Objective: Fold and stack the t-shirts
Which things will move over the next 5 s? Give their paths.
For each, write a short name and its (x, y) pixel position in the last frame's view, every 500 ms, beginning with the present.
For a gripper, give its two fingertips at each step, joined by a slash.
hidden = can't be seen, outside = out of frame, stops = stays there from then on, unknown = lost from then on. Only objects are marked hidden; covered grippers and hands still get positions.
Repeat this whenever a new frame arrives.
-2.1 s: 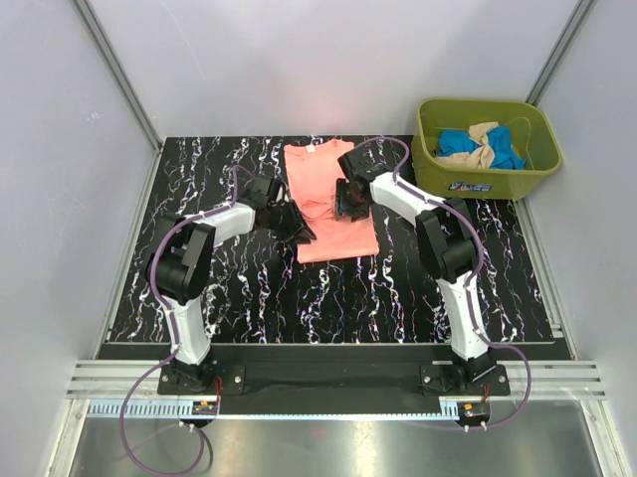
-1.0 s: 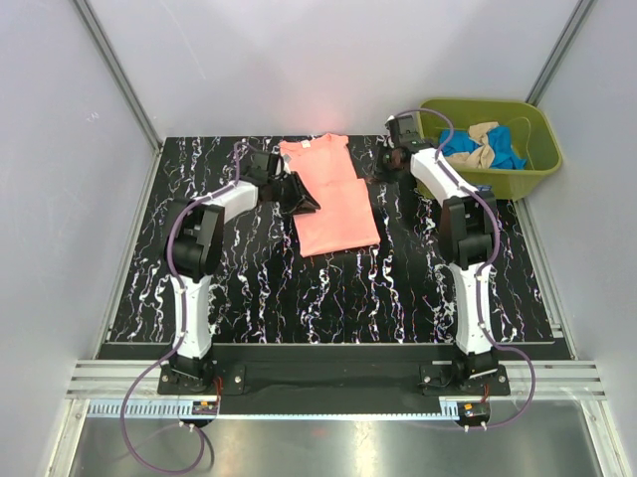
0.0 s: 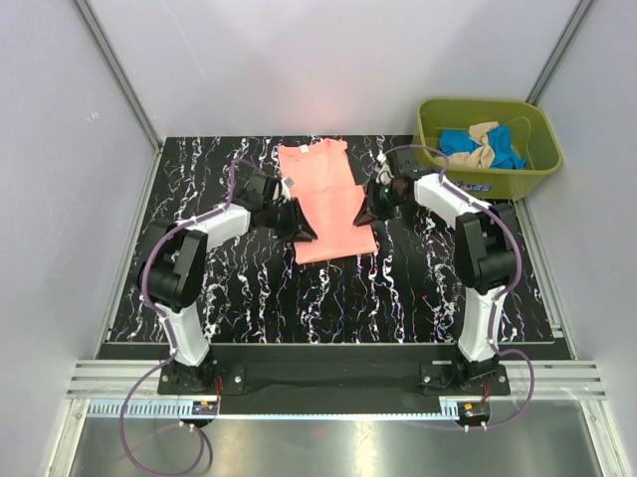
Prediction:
salmon pink t-shirt: (327, 203) (326, 225) (325, 238) (325, 238) stops
robot's left gripper: (312, 239)/(316, 237) (303, 271)/(307, 269) (287, 283)/(296, 280) (301, 239)/(304, 237) (293, 238)/(297, 236) (302, 205)/(305, 202) (300, 216)/(304, 212) (273, 217)/(288, 210) (277, 312)/(294, 304) (282, 302)/(295, 290) (286, 296)/(296, 286)
robot's right gripper: (356, 224)/(357, 224) (362, 257)/(362, 257) (359, 285)/(362, 286) (356, 238)/(356, 238) (362, 230)/(362, 230) (355, 194)/(355, 194) (366, 197)/(367, 198) (365, 202)/(383, 206) (370, 296)/(387, 305) (360, 290)/(374, 302) (359, 290)/(370, 302)

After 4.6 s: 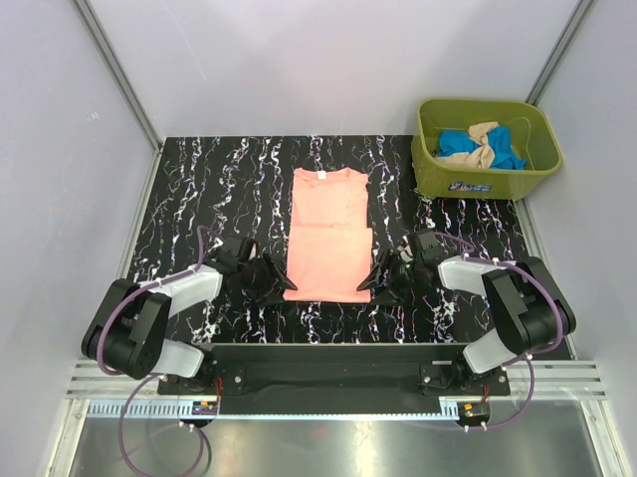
salmon pink t-shirt: (329, 236) (329, 236) (327, 253) (323, 276) (321, 280) (320, 267) (318, 256) (317, 251) (317, 246) stops
robot's left gripper: (283, 300)/(295, 288) (287, 295)/(294, 288) (291, 295)/(291, 295) (289, 339)/(289, 339) (284, 344)/(284, 344) (276, 295)/(276, 295) (274, 244)/(274, 244) (278, 230)/(278, 230) (257, 216)/(271, 208) (286, 210)/(289, 208) (308, 220)/(310, 219)
robot's right gripper: (359, 289)/(371, 301) (359, 291)/(370, 302) (365, 298)/(365, 298) (375, 333)/(375, 333) (377, 334)/(377, 334) (365, 280)/(365, 280) (354, 234)/(354, 234) (350, 214)/(350, 214) (344, 190)/(359, 195) (350, 207)/(350, 207) (331, 215)/(331, 215)

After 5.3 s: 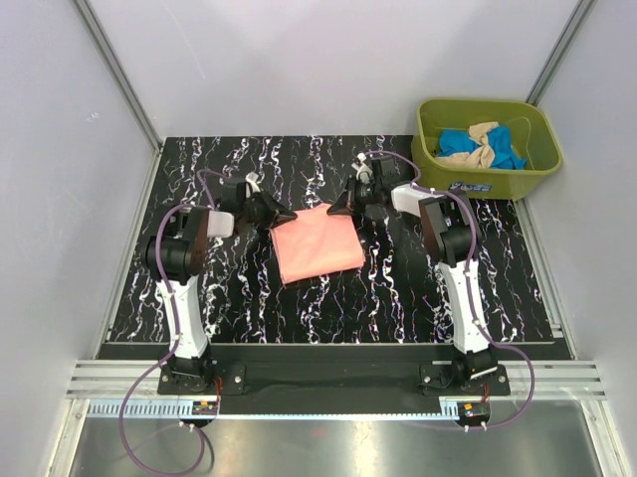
salmon pink t-shirt: (317, 243) (317, 238) (324, 234) (324, 234) (324, 234) (324, 234) (325, 233) (326, 226) (325, 229) (324, 224) (323, 224)
robot's left gripper: (295, 216)/(296, 215) (283, 211)/(288, 207) (272, 198)/(289, 190) (286, 206)/(297, 202) (284, 204)/(296, 200) (292, 197)/(301, 194) (297, 199)/(297, 199) (291, 185)/(291, 185) (283, 203)/(283, 203) (267, 203)/(280, 198) (301, 202)/(303, 201)
robot's right gripper: (329, 212)/(329, 212) (334, 203)/(334, 203) (345, 191)/(361, 194) (357, 202)/(369, 204) (357, 204)/(366, 206) (358, 204)/(364, 206) (361, 205)/(361, 205) (362, 193)/(362, 193) (353, 197)/(353, 197) (350, 183)/(361, 185) (351, 203)/(352, 203)

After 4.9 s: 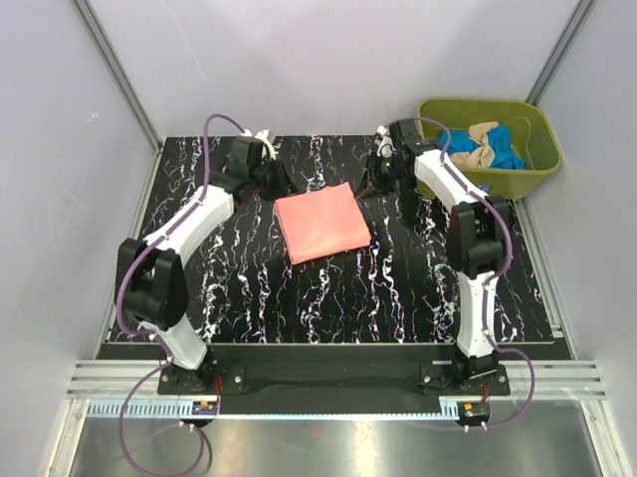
salmon pink t-shirt: (323, 224) (323, 224) (323, 225) (323, 226) (322, 229) (320, 231) (329, 230) (329, 230) (329, 230) (316, 236) (274, 254)
robot's left gripper: (294, 192)/(297, 191) (308, 242)/(308, 242) (304, 246)/(304, 246) (317, 231)/(320, 229) (310, 253)/(315, 251) (301, 244)/(308, 241) (263, 239)/(283, 230) (273, 213)/(293, 206) (281, 207)/(295, 202) (290, 207)/(290, 207) (236, 245)/(236, 245)
robot's right gripper: (355, 197)/(359, 199) (324, 232)/(324, 232) (348, 240)/(348, 240) (335, 242)/(335, 242) (365, 250)/(365, 250) (338, 220)/(338, 220) (354, 221)/(360, 223) (370, 222)/(382, 223) (371, 237)/(383, 239) stops

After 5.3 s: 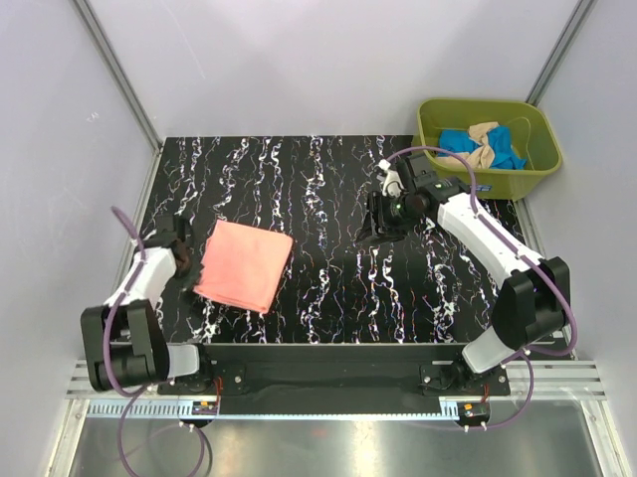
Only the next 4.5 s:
salmon pink t-shirt: (245, 266) (203, 290) (182, 302) (174, 303) (171, 304) (171, 304) (166, 303) (159, 301) stops
robot's left gripper: (193, 285)/(193, 285) (148, 307)/(148, 306) (125, 329)/(125, 329) (120, 343)/(120, 342) (120, 356)/(112, 330) (141, 294)/(143, 288) (163, 297)/(165, 292) (151, 291)/(154, 287) (153, 248)/(168, 226) (284, 278)/(306, 267)
robot's right gripper: (358, 241)/(370, 243) (350, 245)/(362, 246) (348, 248)/(359, 249) (342, 253)/(354, 254) (341, 255)/(353, 256) (336, 261)/(348, 261) (338, 260)/(350, 261) (339, 259)/(351, 259) (339, 258)/(351, 258) (363, 285)/(381, 293)

